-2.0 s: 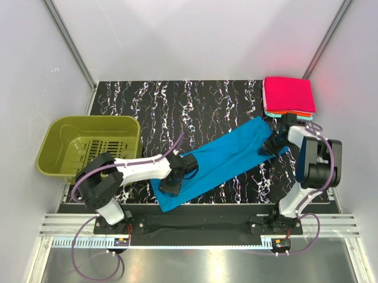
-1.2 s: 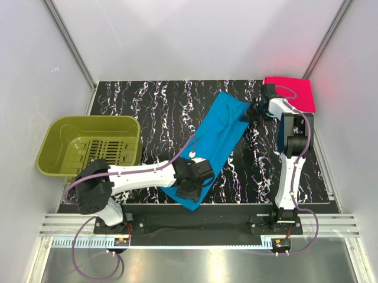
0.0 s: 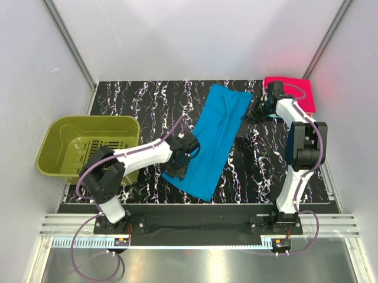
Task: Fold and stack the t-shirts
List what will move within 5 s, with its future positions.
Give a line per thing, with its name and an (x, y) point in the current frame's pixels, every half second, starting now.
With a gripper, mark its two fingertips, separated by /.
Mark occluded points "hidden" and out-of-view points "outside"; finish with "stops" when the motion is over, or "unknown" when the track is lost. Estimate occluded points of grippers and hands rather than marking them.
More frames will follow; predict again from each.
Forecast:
blue t-shirt: (210, 143) (210, 143) (212, 141) (219, 134) (219, 134) (219, 134) (219, 135) (218, 138) (219, 147) stops
robot's left gripper: (174, 177)/(180, 179) (182, 194)/(188, 196) (189, 192)/(197, 195) (174, 164)/(185, 167) (178, 171)/(183, 172) (185, 191)/(190, 192) (174, 164)/(183, 165) (184, 177)/(184, 177) (181, 189)/(190, 190) (178, 184)/(186, 184) (178, 186)/(186, 186)
robot's right gripper: (242, 119)/(245, 122) (240, 127)/(242, 129) (241, 115)/(241, 115) (248, 113)/(251, 115) (239, 142)/(241, 144) (234, 163)/(235, 163) (228, 164)/(228, 164) (228, 167)/(229, 167) (215, 187)/(218, 188) (212, 196)/(215, 197) (216, 194)/(216, 194)

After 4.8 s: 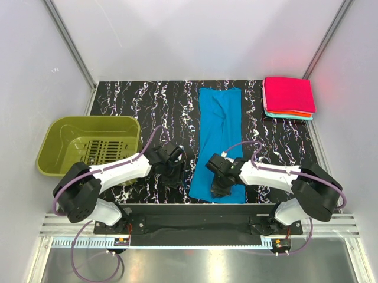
robot's left gripper: (177, 187)/(185, 187) (179, 186)/(187, 186) (184, 192)/(193, 192) (197, 195)/(197, 195) (197, 200)/(197, 200) (194, 197)/(199, 196) (196, 195)/(200, 195) (193, 184)/(200, 185) (196, 137)/(199, 136) (205, 113)/(211, 111) (210, 116)/(214, 114)
robot's right gripper: (213, 196)/(213, 196) (220, 197)/(220, 197) (222, 199)/(222, 199) (224, 197)/(224, 197) (227, 200)/(227, 200) (227, 193)/(229, 193) (239, 192)/(239, 192) (237, 168)/(238, 168) (228, 128)/(228, 128) (231, 128)/(232, 128) (234, 126)/(236, 126)

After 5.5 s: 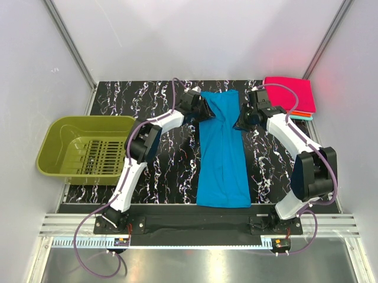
blue t-shirt: (221, 150) (221, 150) (221, 150) (221, 150) (221, 150) (221, 150) (221, 150) (221, 150) (221, 150) (221, 150) (219, 142)
robot's left gripper: (210, 117)/(214, 115) (211, 114)/(214, 112) (213, 112)/(213, 112) (212, 112)/(212, 112) (210, 110)/(210, 110) (204, 112)/(204, 112) (202, 114)/(202, 114) (201, 117)/(201, 117) (198, 114)/(201, 112) (200, 117)/(203, 115) (197, 107)/(199, 106)
robot's right gripper: (234, 128)/(235, 128) (234, 127)/(236, 127) (235, 126)/(236, 127) (235, 126)/(236, 126) (234, 126)/(235, 126) (234, 126)/(235, 126) (234, 126)/(235, 127) (234, 127)/(235, 128) (233, 130)/(235, 131) (232, 129)/(233, 130) (229, 115)/(229, 115)

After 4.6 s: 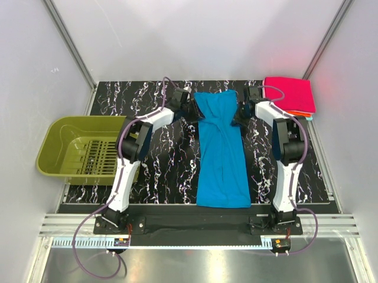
blue t-shirt: (221, 150) (218, 139) (219, 139) (219, 139) (219, 139) (219, 139) (219, 139) (219, 139) (219, 139) (218, 140) (216, 141)
robot's left gripper: (201, 118)/(204, 117) (196, 104)/(198, 103) (194, 107)/(197, 105) (200, 135)/(204, 134) (189, 177)/(196, 177) (190, 181)/(197, 181) (194, 186)/(194, 186) (189, 187)/(193, 187) (191, 187)/(198, 186) (198, 185)/(199, 185) (189, 186)/(189, 186)
robot's right gripper: (232, 125)/(232, 125) (228, 111)/(228, 111) (233, 109)/(235, 110) (246, 161)/(246, 161) (243, 184)/(243, 184) (244, 187)/(244, 187) (242, 179)/(245, 180) (245, 185)/(247, 185) (246, 191)/(246, 191) (243, 182)/(246, 183) (241, 188)/(246, 190)

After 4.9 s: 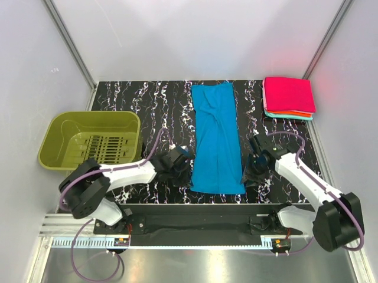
blue t-shirt: (217, 140) (213, 144) (212, 146) (212, 145) (213, 144) (213, 136) (213, 127) (213, 122) (212, 117) (213, 112) (213, 111)
robot's left gripper: (192, 185)/(192, 185) (183, 190)/(187, 190) (182, 191)/(188, 190) (186, 193)/(188, 193) (190, 192)/(190, 192) (198, 167)/(198, 167) (197, 132)/(197, 132) (195, 118)/(195, 118) (194, 115)/(194, 115) (195, 109)/(195, 109) (189, 105)/(195, 102)
robot's right gripper: (242, 183)/(246, 185) (239, 191)/(243, 193) (236, 192)/(241, 195) (235, 195)/(240, 197) (237, 197)/(237, 197) (230, 168)/(230, 168) (232, 139)/(232, 139) (233, 122)/(233, 122) (232, 119)/(232, 119) (233, 111)/(233, 111) (232, 102)/(235, 104)

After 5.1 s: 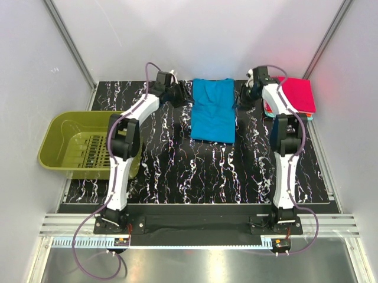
blue t-shirt: (213, 111) (213, 111) (213, 111) (213, 114) (213, 134) stops
robot's left gripper: (188, 104)/(194, 101) (188, 122)/(194, 121) (189, 133)/(195, 131) (194, 138)/(194, 138) (193, 163)/(193, 162) (192, 149)/(198, 148) (193, 138)/(197, 137) (190, 135)/(195, 134) (189, 134)/(195, 133) (188, 166)/(195, 165) (195, 169)/(195, 169)
robot's right gripper: (233, 109)/(237, 110) (233, 133)/(240, 135) (231, 137)/(237, 140) (232, 142)/(232, 142) (238, 165)/(238, 165) (240, 151)/(242, 153) (234, 138)/(234, 138) (235, 135)/(235, 136) (237, 131)/(241, 134) (238, 161)/(244, 166) (235, 163)/(240, 167)

